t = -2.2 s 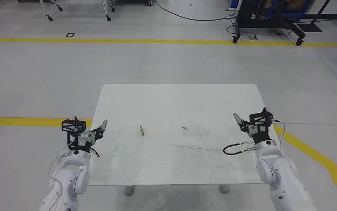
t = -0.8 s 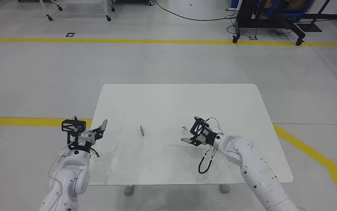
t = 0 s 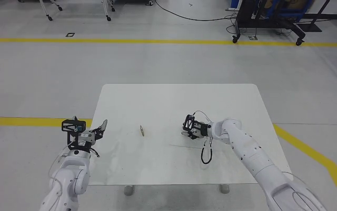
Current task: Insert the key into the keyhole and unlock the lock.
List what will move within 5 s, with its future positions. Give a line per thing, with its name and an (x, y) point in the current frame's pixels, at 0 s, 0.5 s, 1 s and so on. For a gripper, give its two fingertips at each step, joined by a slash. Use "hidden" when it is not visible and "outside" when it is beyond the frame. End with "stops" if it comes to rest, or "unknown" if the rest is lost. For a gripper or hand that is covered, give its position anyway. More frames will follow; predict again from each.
small silver key: (184, 128) (184, 126) (186, 124) (188, 122) (191, 121) (191, 121) (191, 121) (191, 121) (192, 118) (193, 115) (186, 111)
robot's left gripper: (76, 117)/(110, 121) (76, 117)/(110, 121) (76, 117)/(110, 121) (76, 117)/(110, 121) (76, 117)/(110, 121) (102, 111)/(132, 119) (158, 100)/(179, 118) (161, 106)/(179, 125) (149, 95)/(173, 110) (138, 94)/(164, 105) (163, 106)/(168, 105)
robot's right gripper: (181, 134)/(184, 125) (183, 125)/(183, 125) (184, 125)/(184, 125) (187, 121)/(187, 121) (190, 118)/(190, 118) (190, 118)/(190, 118) (190, 118)/(190, 118) (190, 118)/(190, 118) (192, 114)/(192, 114) (194, 112)/(194, 111) (185, 105)/(185, 105)

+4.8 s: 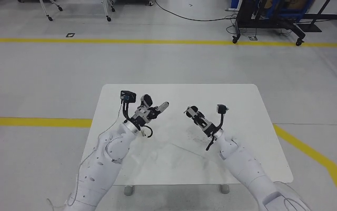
small silver key: (186, 111) (186, 110) (180, 114) (180, 114) (180, 114) (180, 114) (180, 114) (180, 114) (179, 114) (179, 114) (178, 111)
robot's left gripper: (150, 97)/(169, 104) (168, 111)/(168, 105) (175, 112)/(178, 112) (178, 115)/(179, 115) (179, 116)/(180, 116) (176, 113)/(176, 113) (175, 114)/(179, 114) (179, 117)/(181, 116) (179, 115)/(179, 115) (177, 113)/(178, 113) (176, 112)/(176, 112)
robot's right gripper: (188, 108)/(188, 108) (187, 106)/(187, 106) (181, 112)/(181, 112) (180, 111)/(180, 111) (181, 111)/(181, 111) (181, 111)/(181, 111) (182, 110)/(182, 110) (181, 111)/(181, 111) (181, 111)/(180, 111) (180, 112)/(180, 112) (183, 110)/(179, 114)

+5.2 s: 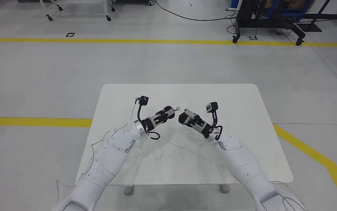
small silver key: (177, 109) (178, 119) (180, 129) (181, 135) (183, 134) (191, 126) (203, 117) stops
robot's left gripper: (175, 110)/(175, 110) (175, 113)/(175, 113) (178, 131)/(178, 131) (180, 135)/(180, 135) (179, 134)/(179, 134) (173, 132)/(180, 132) (151, 109)/(167, 110) (129, 131)/(155, 129) (133, 132)/(152, 131) (136, 129)/(148, 128) (144, 129)/(144, 129)
robot's right gripper: (186, 110)/(180, 116) (189, 116)/(185, 120) (186, 128)/(184, 132) (183, 131)/(182, 132) (182, 134)/(182, 134) (197, 121)/(197, 121) (204, 117)/(204, 117) stops

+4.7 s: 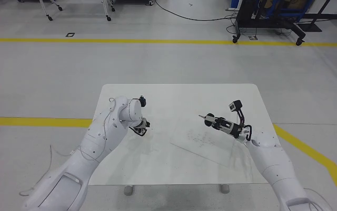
small silver key: (203, 117) (203, 117) (203, 117) (203, 117) (203, 117) (190, 115) (178, 113) (174, 106) (170, 107) stops
brass padlock: (143, 131) (146, 131) (152, 103) (152, 104) (152, 104) (156, 107) (161, 110) (166, 120) stops
robot's left gripper: (142, 128)/(148, 129) (144, 128)/(145, 128) (151, 103)/(151, 103) (151, 104)/(151, 104) (151, 104)/(151, 104) (151, 105)/(152, 105) (161, 111)/(161, 111) (166, 120)/(166, 120) (167, 122)/(167, 122) (164, 120)/(164, 120) (166, 123)/(166, 123)
robot's right gripper: (204, 117)/(204, 117) (204, 117)/(204, 117) (204, 117)/(204, 117) (204, 117)/(204, 117) (204, 117)/(204, 117) (203, 116)/(203, 116) (180, 113)/(180, 114) (176, 106)/(176, 106) (172, 107)/(172, 107) (170, 112)/(170, 113) (168, 108)/(168, 108)

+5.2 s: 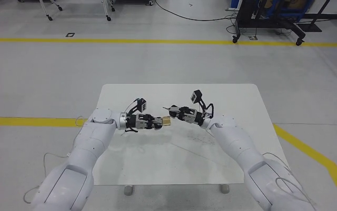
small silver key: (166, 108) (169, 105) (165, 109) (166, 113) (170, 112) (175, 110) (190, 124) (191, 124) (191, 124) (191, 124) (185, 125)
brass padlock: (165, 121) (166, 121) (166, 122) (165, 122) (165, 117) (165, 111) (172, 110) (172, 110) (172, 110) (172, 110) (173, 117)
robot's left gripper: (164, 121)/(164, 121) (165, 122)/(165, 122) (166, 121)/(166, 121) (166, 119)/(166, 119) (164, 115)/(164, 114) (168, 107)/(168, 107) (174, 107)/(175, 107) (174, 107)/(175, 107) (174, 107)/(175, 107) (175, 107)/(175, 107) (177, 120)/(177, 120)
robot's right gripper: (169, 108)/(169, 108) (171, 105)/(171, 105) (167, 109)/(167, 109) (170, 111)/(170, 111) (171, 111)/(171, 111) (178, 110)/(178, 110) (192, 124)/(193, 124) (193, 124)/(193, 124) (193, 124)/(193, 124) (193, 124)/(193, 124) (186, 130)/(186, 130)

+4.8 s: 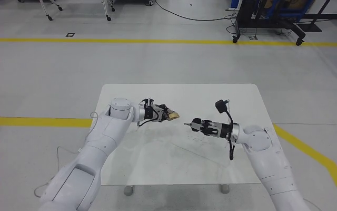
small silver key: (187, 124) (182, 126) (181, 127) (182, 127) hidden hidden hidden hidden hidden hidden hidden
brass padlock: (173, 115) (174, 120) (175, 121) (175, 119) (176, 123) stops
robot's left gripper: (175, 113)/(175, 113) (177, 123)/(177, 123) (178, 118)/(178, 118) (178, 118)/(178, 118) (179, 123)/(180, 123) (179, 123)/(180, 123) (178, 120)/(178, 120) (179, 121)/(179, 121) (179, 122)/(179, 122) (179, 122)/(180, 122) (178, 119)/(178, 118)
robot's right gripper: (190, 124)/(190, 124) (180, 130)/(180, 129) (180, 128)/(180, 127) (184, 127)/(184, 127) (183, 126)/(183, 126) (183, 126)/(183, 126) (187, 125)/(187, 125) (185, 126)/(185, 125) (185, 125)/(185, 125) (186, 125)/(186, 125) (179, 125)/(179, 124)

